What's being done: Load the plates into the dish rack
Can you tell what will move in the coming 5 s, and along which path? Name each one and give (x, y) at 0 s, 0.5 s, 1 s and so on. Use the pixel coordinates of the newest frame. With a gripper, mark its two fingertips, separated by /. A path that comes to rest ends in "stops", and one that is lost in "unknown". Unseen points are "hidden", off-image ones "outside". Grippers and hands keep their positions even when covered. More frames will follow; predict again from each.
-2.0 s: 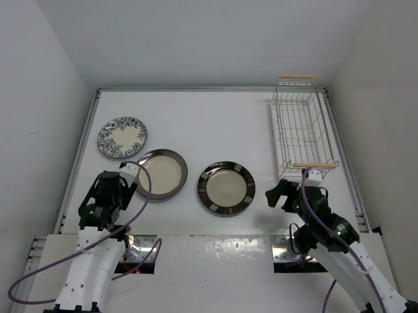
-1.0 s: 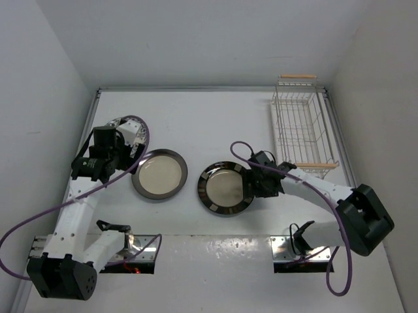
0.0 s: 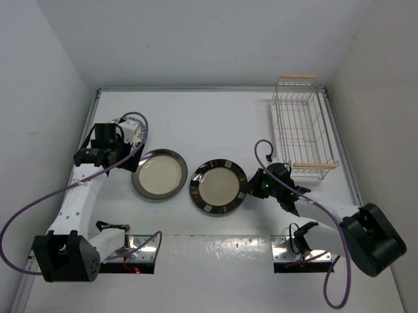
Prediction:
dark striped-rim plate: (219, 186) (254, 150) (285, 100) (318, 110) (318, 128) (317, 133) (320, 134) (320, 138) stops
robot's left gripper: (113, 155)/(136, 163) (116, 150)/(138, 159) (117, 150)/(139, 159) (118, 150)/(139, 159) (118, 150)/(139, 159) (118, 150)/(139, 159) (118, 150)/(139, 159) (117, 150)/(139, 159) (125, 159)/(144, 169) (130, 178)/(143, 183) (152, 179)/(152, 179)
robot's right gripper: (242, 188)/(243, 189) (269, 141)/(270, 141) (305, 82)/(306, 82) (336, 87)/(337, 87) (328, 111)/(329, 111) (327, 112)/(328, 112) (330, 109)/(331, 109) (329, 117)/(330, 116) (323, 118)/(344, 113) (306, 104)/(333, 97) (250, 139)/(270, 128)

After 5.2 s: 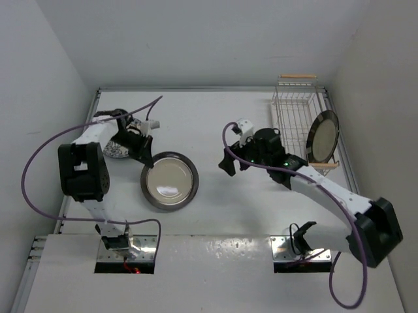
gray-rimmed cream plate: (169, 181) (171, 174) (193, 157) (279, 101) (309, 119) (312, 135) (313, 133) (311, 133) (309, 135) stops
robot's left gripper: (154, 166)/(154, 166) (164, 154)/(164, 154) (148, 131)/(160, 141) (121, 129)/(140, 135) (120, 131)/(139, 136) (121, 132)/(140, 137) (121, 133)/(140, 139) (121, 133)/(140, 139) (121, 134)/(140, 139) (110, 137)/(131, 141) (91, 162)/(106, 156)
robot's right gripper: (220, 164)/(235, 152) (190, 160)/(197, 155) (206, 151)/(207, 150) (298, 81)/(299, 81) (323, 119)/(324, 119) (326, 133)/(327, 133) (326, 132)/(328, 132) (328, 126)/(329, 126) (320, 135)/(321, 135) (308, 135)/(328, 133) (307, 122)/(332, 119)

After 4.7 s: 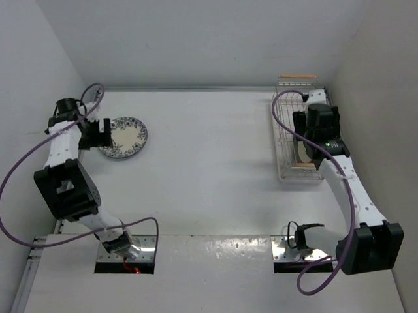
blue floral plate: (122, 137) (125, 135) (134, 135) (162, 155) (187, 173) (181, 171) (216, 132) (279, 98) (295, 117) (294, 133) (293, 138)
robot's left gripper: (91, 148)/(112, 146) (97, 155)/(110, 149) (116, 141)/(116, 141) (157, 140)/(157, 140) (178, 151)/(178, 151) (177, 145)/(177, 145) (132, 118)/(149, 125) (124, 122)/(142, 126) stops
robot's right gripper: (307, 129)/(331, 126) (305, 121)/(331, 119) (305, 124)/(332, 122) (253, 143)/(270, 134) (209, 162)/(222, 155) (197, 170)/(198, 169) (235, 133)/(237, 132) (301, 102)/(304, 102) (312, 128)/(315, 128) (305, 143)/(308, 143) (301, 148)/(303, 148)

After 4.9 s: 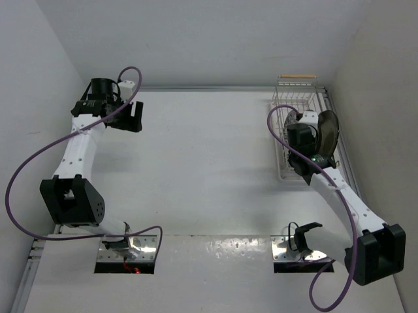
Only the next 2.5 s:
robot's left gripper: (123, 124)/(141, 128) (123, 124)/(141, 128) (122, 130)/(140, 134) (119, 154)/(137, 159) (120, 166)/(137, 172) (118, 167)/(136, 173)
robot's right gripper: (302, 147)/(304, 147) (296, 142)/(308, 143) (298, 121)/(328, 122) (266, 191)/(287, 190) (265, 189)/(284, 194) (265, 189)/(283, 194)

